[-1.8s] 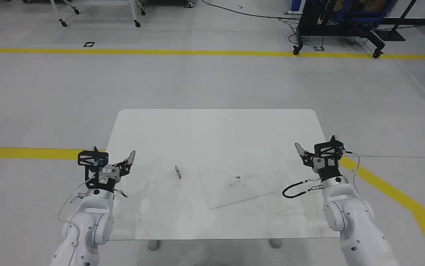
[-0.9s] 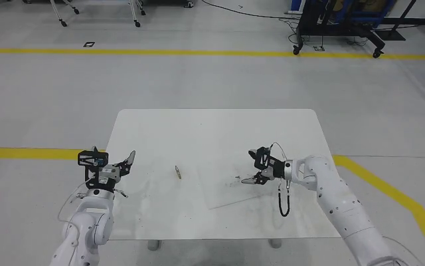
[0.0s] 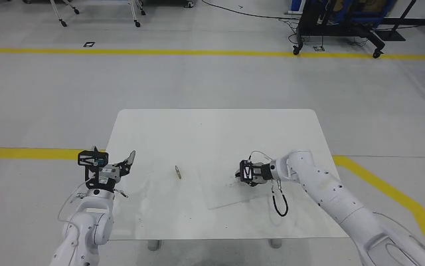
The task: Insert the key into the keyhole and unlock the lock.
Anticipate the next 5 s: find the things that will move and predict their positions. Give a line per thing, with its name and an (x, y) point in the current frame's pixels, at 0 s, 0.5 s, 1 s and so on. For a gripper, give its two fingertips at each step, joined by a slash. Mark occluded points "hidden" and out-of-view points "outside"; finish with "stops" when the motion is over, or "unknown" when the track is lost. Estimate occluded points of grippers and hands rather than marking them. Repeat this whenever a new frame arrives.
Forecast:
small silver key: (238, 177) (236, 168) (235, 161) (237, 156) (236, 150) (232, 142) (229, 142) (224, 138) (220, 135) (218, 136) (214, 133)
robot's left gripper: (97, 148)/(139, 153) (97, 148)/(139, 153) (97, 148)/(139, 153) (96, 148)/(139, 153) (121, 146)/(157, 155) (178, 147)/(188, 155) (195, 142)/(200, 147) (212, 137)/(219, 144) (216, 136)/(219, 139) (219, 138)/(219, 138) (212, 133)/(212, 133)
robot's right gripper: (236, 180)/(236, 178) (232, 168)/(232, 168) (234, 162)/(234, 162) (242, 153)/(242, 152) (238, 150)/(238, 149) (239, 138)/(239, 137) (231, 142)/(231, 142) (229, 133)/(229, 133) (223, 131)/(223, 131) (221, 133)/(221, 133) (223, 137)/(221, 137)

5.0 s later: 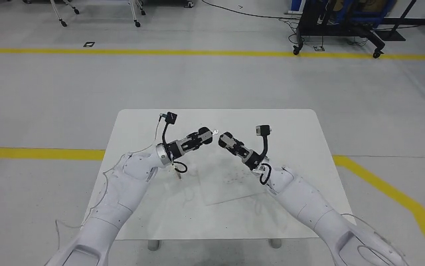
small silver key: (214, 133) (219, 152) (221, 163) (222, 166) (225, 165) (241, 158) (250, 155) stops
robot's left gripper: (212, 133)/(212, 133) (216, 149)/(216, 149) (221, 164)/(221, 164) (222, 166)/(222, 166) (221, 165)/(222, 165) (203, 144)/(211, 152) (189, 142)/(202, 159) (159, 176)/(187, 196) (166, 168)/(188, 178) (173, 169)/(186, 175) (178, 168)/(184, 170)
robot's right gripper: (223, 137)/(221, 137) (225, 156)/(233, 146) (227, 168)/(230, 160) (223, 166)/(224, 164) (223, 166)/(223, 166) (249, 156)/(249, 156) (253, 155)/(253, 155) stops

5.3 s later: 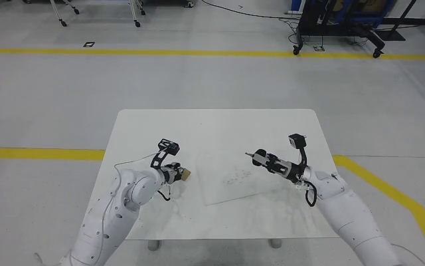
small silver key: (250, 155) (250, 155) (246, 153) (240, 146) (238, 136) (238, 134) (236, 137) (234, 138) (222, 143) stops
brass padlock: (183, 174) (184, 167) (194, 158) (202, 156) (208, 152) (211, 148) (216, 134) stops
robot's left gripper: (181, 170)/(182, 170) (182, 164)/(182, 165) (190, 154)/(190, 154) (202, 148)/(202, 148) (214, 150)/(214, 150) (216, 147)/(216, 147) (220, 129)/(220, 129) (220, 129)/(220, 129) (218, 128)/(218, 127) stops
robot's right gripper: (253, 155)/(253, 155) (253, 155)/(253, 155) (253, 155)/(253, 155) (236, 148)/(236, 148) (237, 139)/(237, 139) (242, 134)/(242, 134) (238, 137)/(238, 138) (236, 138)/(236, 138) (225, 144)/(225, 144) stops

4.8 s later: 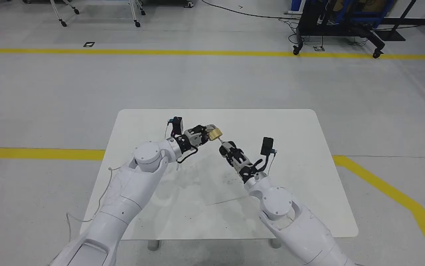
robot's right gripper: (223, 141)/(223, 142) (223, 140)/(223, 140) (221, 142)/(221, 142) (218, 143)/(218, 143) (221, 141)/(221, 141) (221, 140)/(221, 140) (218, 141)/(219, 141) (219, 137)/(219, 137) (219, 129)/(224, 149) (227, 131)/(218, 153) (222, 135)/(218, 143)

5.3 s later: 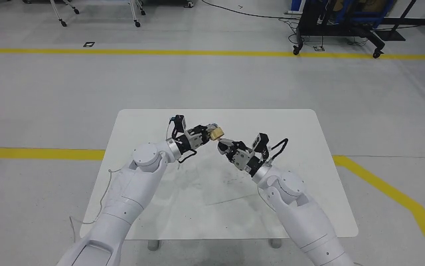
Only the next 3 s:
small silver key: (219, 138) (223, 138) (225, 138) (228, 160) (231, 182) (233, 186) (232, 186)
brass padlock: (216, 132) (219, 133) (220, 134) (224, 154) (228, 175) stops
robot's left gripper: (218, 126)/(218, 126) (221, 128)/(221, 127) (220, 127)/(220, 127) (218, 129)/(218, 128) (225, 173)/(226, 173) (217, 177)/(234, 173) (187, 146)/(213, 146)
robot's right gripper: (220, 138)/(220, 138) (224, 137)/(224, 137) (228, 137)/(227, 138) (256, 124)/(237, 147) (280, 124)/(255, 146) (280, 124)/(255, 146) (294, 118)/(269, 129)

